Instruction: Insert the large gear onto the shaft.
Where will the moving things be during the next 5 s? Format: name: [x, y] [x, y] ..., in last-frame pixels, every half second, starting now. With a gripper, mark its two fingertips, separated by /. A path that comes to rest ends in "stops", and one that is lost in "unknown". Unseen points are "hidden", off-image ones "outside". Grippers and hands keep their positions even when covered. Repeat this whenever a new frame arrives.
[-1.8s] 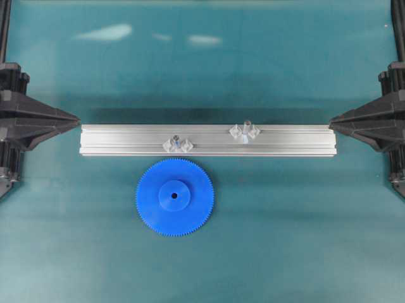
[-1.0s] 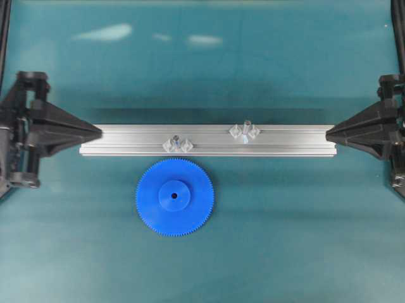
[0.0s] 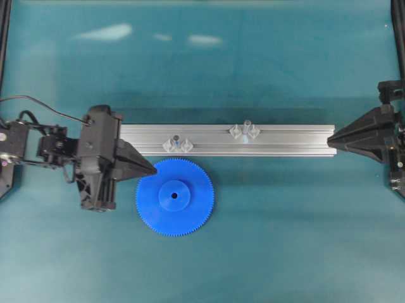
robot's left gripper: [149, 175]/[149, 178] [167, 184]/[167, 187] [174, 188]/[174, 191] [174, 194]/[174, 197] [175, 195]/[175, 198] [174, 195]/[174, 198] [176, 195]/[176, 198] [177, 178]/[175, 215] [174, 176]/[173, 217] stops
robot's right gripper: [330, 143]/[329, 137] [331, 146]/[330, 140] [332, 147]/[332, 140] [335, 147]/[334, 140] [335, 146]/[334, 139] [337, 143]/[337, 137] [337, 141]/[337, 135] stops

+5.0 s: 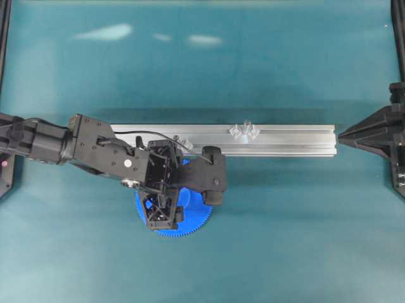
large blue gear: [175, 197] [175, 197] [175, 197] [175, 197] [175, 197] [175, 197] [174, 197] [171, 196] [169, 196] [181, 178] [197, 155]
robot's left gripper: [175, 175]/[174, 216] [175, 176]/[174, 217] [176, 176]/[175, 217] [176, 177]/[175, 218] [176, 178]/[175, 218] [176, 177]/[175, 218] [174, 181]/[173, 215] [173, 181]/[172, 215] [168, 178]/[167, 212] [175, 172]/[174, 207] [192, 142]/[189, 179]

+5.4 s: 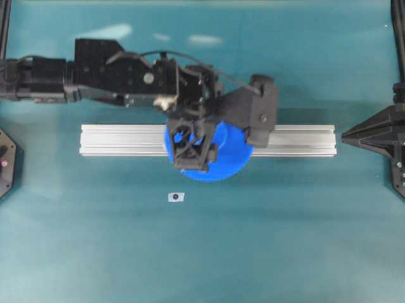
large blue gear: [209, 137] [232, 120] [249, 111] [254, 114] [251, 114] [248, 111] [245, 108] [246, 106] [248, 110] [248, 116] [248, 121]
robot's left gripper: [211, 114]/[206, 152] [238, 95]/[231, 133] [255, 96]/[249, 131] [259, 97]/[254, 132] [255, 100]/[251, 135] [253, 97]/[250, 132] [246, 90]/[245, 124] [248, 90]/[247, 124] [250, 98]/[250, 132] [248, 104]/[248, 138] [249, 108]/[249, 143]

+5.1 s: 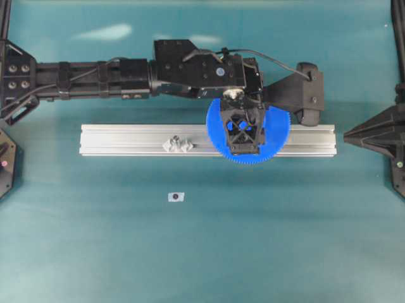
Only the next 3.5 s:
robot's left gripper: [248, 110]/[248, 145] [248, 109]/[248, 144] [247, 108]/[248, 142] [248, 107]/[249, 141] [243, 104]/[244, 143] [249, 99]/[251, 139] stops

